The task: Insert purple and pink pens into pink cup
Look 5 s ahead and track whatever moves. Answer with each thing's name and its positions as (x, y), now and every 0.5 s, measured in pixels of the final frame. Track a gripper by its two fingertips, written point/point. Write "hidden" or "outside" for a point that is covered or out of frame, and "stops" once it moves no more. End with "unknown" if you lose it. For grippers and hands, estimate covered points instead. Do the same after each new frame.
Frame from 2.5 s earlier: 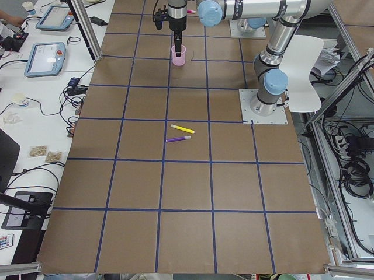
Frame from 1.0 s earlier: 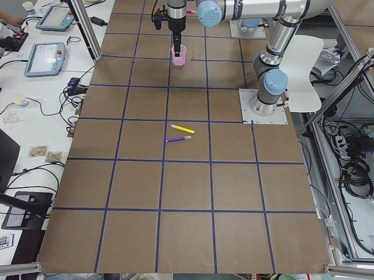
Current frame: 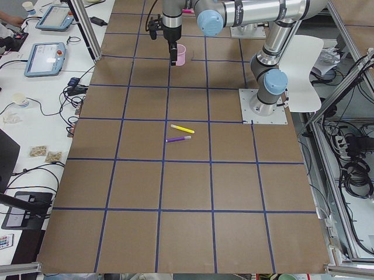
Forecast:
purple pen: (178, 139) (178, 139) (178, 139) (178, 139) (178, 139) (178, 138) (179, 137) (178, 136) (175, 135) (171, 127) (164, 110)
pink pen: (187, 11) (187, 11) (187, 11) (187, 11) (186, 11) (182, 9) (178, 6) (177, 10) (178, 22) (179, 27) hidden
left gripper: (174, 65)/(174, 61) (173, 96)/(173, 92) (172, 126)/(172, 121) (170, 136)/(170, 131) (169, 144)/(169, 139) (170, 143)/(169, 139) (170, 143)/(169, 139) (169, 142)/(168, 139) (165, 140)/(165, 138) (160, 131)/(160, 128) (153, 113)/(154, 110)
right gripper: outside outside (179, 5)/(179, 2) (180, 9)/(180, 6) (180, 12)/(181, 9) (176, 9)/(177, 6) (172, 5)/(173, 4) (170, 8)/(172, 6) (172, 18)/(174, 16) (173, 27)/(175, 25) (174, 33)/(175, 32)

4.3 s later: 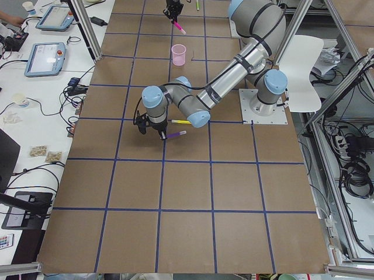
purple pen: (174, 135) (168, 118) (161, 102) (156, 87) (154, 77) (152, 67) (157, 58) (164, 49) (169, 43) (171, 46) (172, 49)
pink pen: (179, 27) hidden hidden hidden hidden (176, 54) stops
left gripper: (164, 139)/(163, 137) (157, 122)/(157, 119) (150, 104)/(150, 101) (145, 88)/(145, 86) (143, 78)/(144, 75) (142, 68)/(143, 65) (148, 58)/(149, 56) (156, 49)/(157, 47) (162, 44)/(163, 41) (163, 46)/(164, 44) (164, 49)/(165, 47)
right gripper: (173, 23)/(175, 22) (173, 30)/(175, 28) (174, 37)/(176, 35) (174, 42)/(176, 40) outside outside outside outside outside outside outside

